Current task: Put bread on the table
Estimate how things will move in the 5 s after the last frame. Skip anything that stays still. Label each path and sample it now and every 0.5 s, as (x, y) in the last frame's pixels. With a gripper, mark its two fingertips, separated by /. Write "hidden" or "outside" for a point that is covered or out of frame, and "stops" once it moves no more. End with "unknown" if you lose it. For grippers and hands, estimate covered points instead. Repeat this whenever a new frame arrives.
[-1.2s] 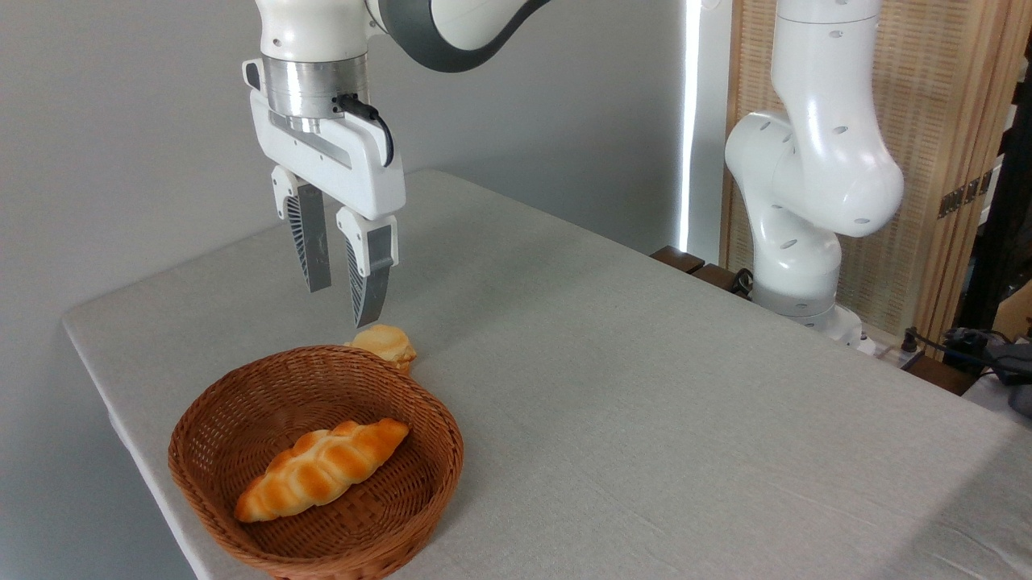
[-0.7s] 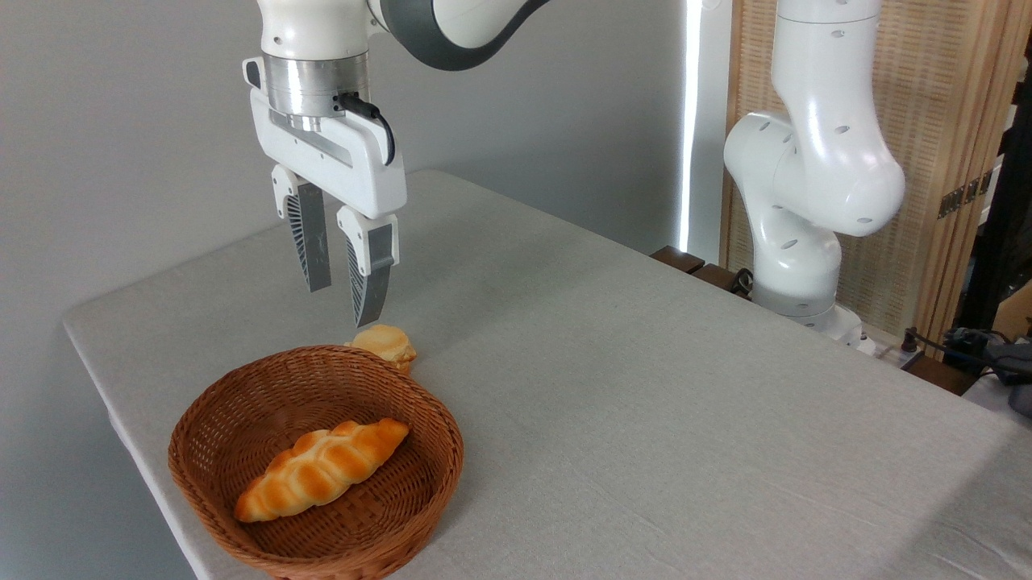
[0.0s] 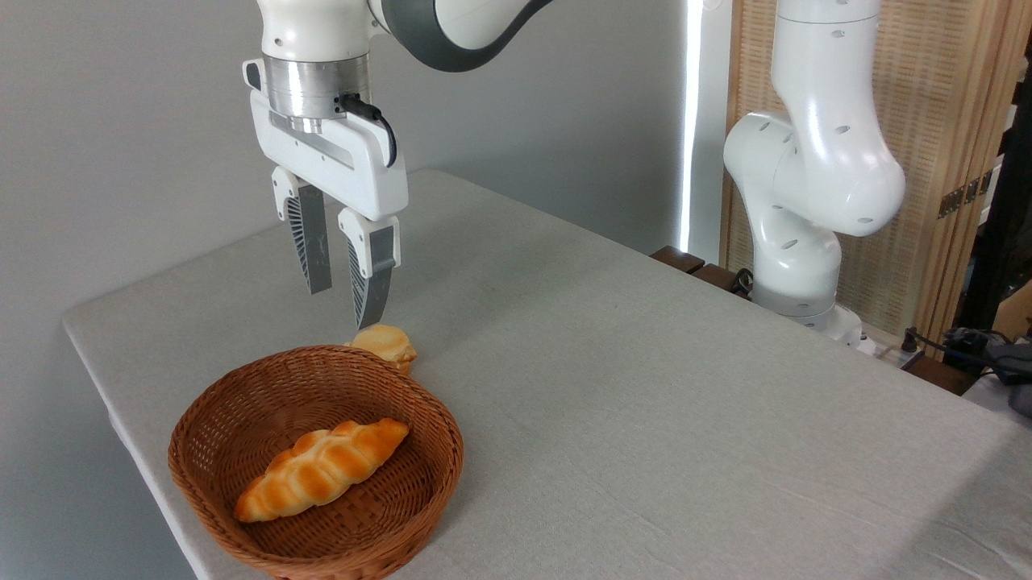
braided golden bread loaf: (321, 469) (321, 469) (321, 469) (321, 469) (321, 469) (321, 469) (321, 469) (317, 465) (315, 431) (374, 348) (448, 324)
robot gripper: (321, 293)/(366, 330) (314, 335)/(361, 372) (306, 376)/(357, 414) (301, 406)/(352, 444) (298, 427)/(348, 467) (296, 445)/(344, 483) (300, 447)/(343, 485) (302, 446)/(333, 473) (305, 407)/(334, 432) (361, 322)/(392, 346) (432, 306)/(464, 325)

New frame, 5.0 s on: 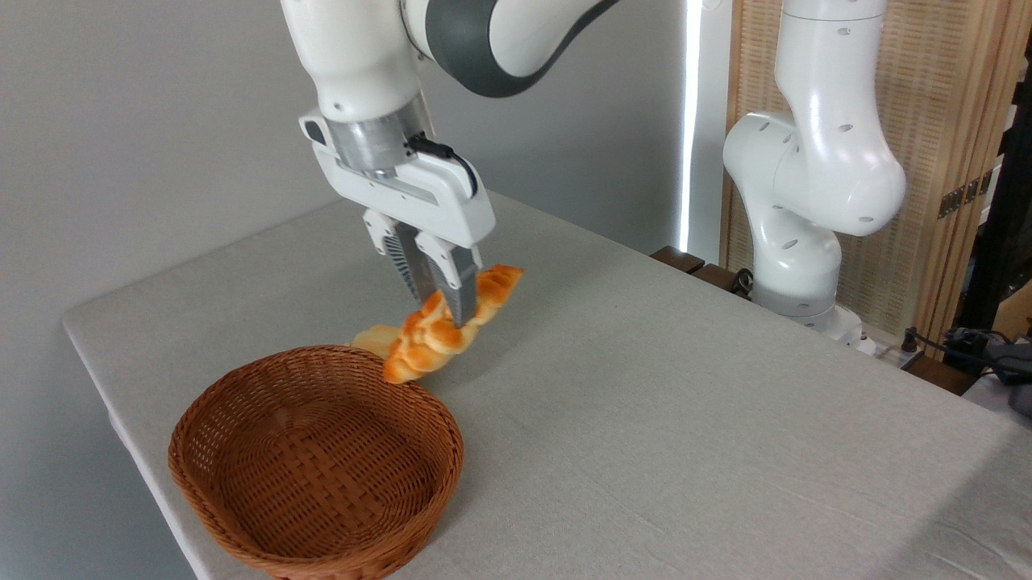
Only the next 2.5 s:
braided golden bread loaf: (448, 324) (482, 331) (480, 335) (479, 337) (491, 349) (500, 361)
robot gripper: (432, 306)/(464, 325) (462, 316)/(496, 334) (458, 321)/(493, 339) (455, 322)/(492, 343) (450, 321)/(497, 344) (444, 319)/(497, 345)

